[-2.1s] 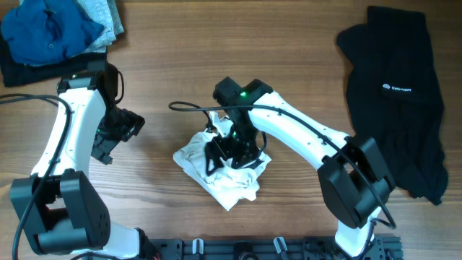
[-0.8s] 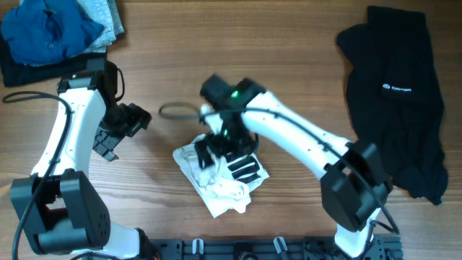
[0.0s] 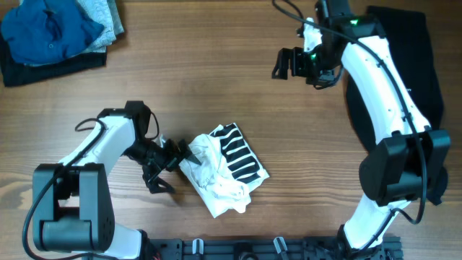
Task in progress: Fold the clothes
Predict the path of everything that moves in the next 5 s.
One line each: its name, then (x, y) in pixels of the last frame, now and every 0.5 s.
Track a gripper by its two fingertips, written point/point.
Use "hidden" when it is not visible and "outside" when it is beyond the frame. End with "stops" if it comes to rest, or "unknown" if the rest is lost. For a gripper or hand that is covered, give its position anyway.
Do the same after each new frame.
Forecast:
white shirt with black stripes: (224, 169) (217, 152) (211, 136) (202, 119) (175, 99) (162, 90) (162, 90) (164, 87) (165, 84) (161, 80) (146, 59)
robot's left gripper: (175, 189)/(199, 164) (187, 183)/(213, 165) (202, 177)/(217, 169) (176, 121)/(177, 120) (137, 113)/(157, 93) (146, 111)/(163, 89) (137, 108)/(154, 84) (142, 100)/(158, 76) (150, 105)/(164, 79) (152, 98)/(153, 96) (141, 70)/(143, 68)

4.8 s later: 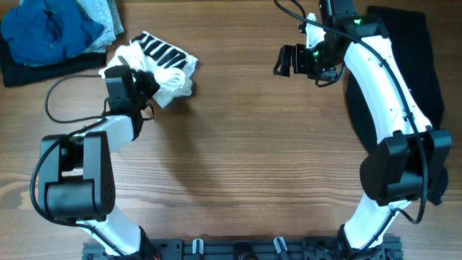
white shirt with black stripes: (154, 68) (131, 41) (75, 23) (39, 14) (35, 20) (36, 24) stops
robot's left gripper: (145, 75)/(148, 73) (127, 43)/(130, 42) outside (21, 13)/(26, 10) (15, 26)/(26, 14) (25, 46)/(45, 20) (41, 58)/(57, 31) (13, 30)/(35, 2) (24, 48)/(46, 19) (40, 66)/(71, 36) (80, 125)/(113, 95)
robot's right gripper: (276, 71)/(307, 75) (276, 71)/(307, 75) (277, 71)/(308, 78) (277, 73)/(309, 82) (278, 74)/(310, 83) (278, 74)/(310, 83) (278, 76)/(310, 85) (278, 78)/(311, 86) (279, 79)/(311, 87) (279, 54)/(312, 61) (301, 70)/(337, 73)

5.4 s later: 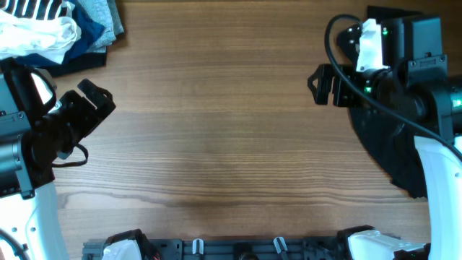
robot's left gripper: (83, 127)/(116, 97) (83, 127)/(116, 96) (83, 127)/(116, 96) (83, 127)/(116, 97) (83, 127)/(116, 97) (83, 127)/(116, 97) (83, 127)/(116, 97) (83, 127)/(116, 97) (83, 128)/(116, 97) (98, 113)/(133, 89) (127, 139)/(157, 128)
robot's right gripper: (310, 79)/(353, 80) (314, 68)/(350, 91) (321, 62)/(358, 84) (326, 92)/(359, 105) (326, 123)/(356, 128) (325, 133)/(356, 133) (335, 130)/(366, 133) stops

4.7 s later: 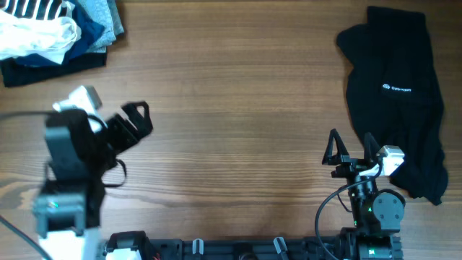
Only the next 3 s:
robot's left gripper: (115, 124)/(149, 106) (129, 143)/(158, 135) (120, 142)/(151, 135) (120, 138)/(155, 135) (122, 138)/(159, 138) stops

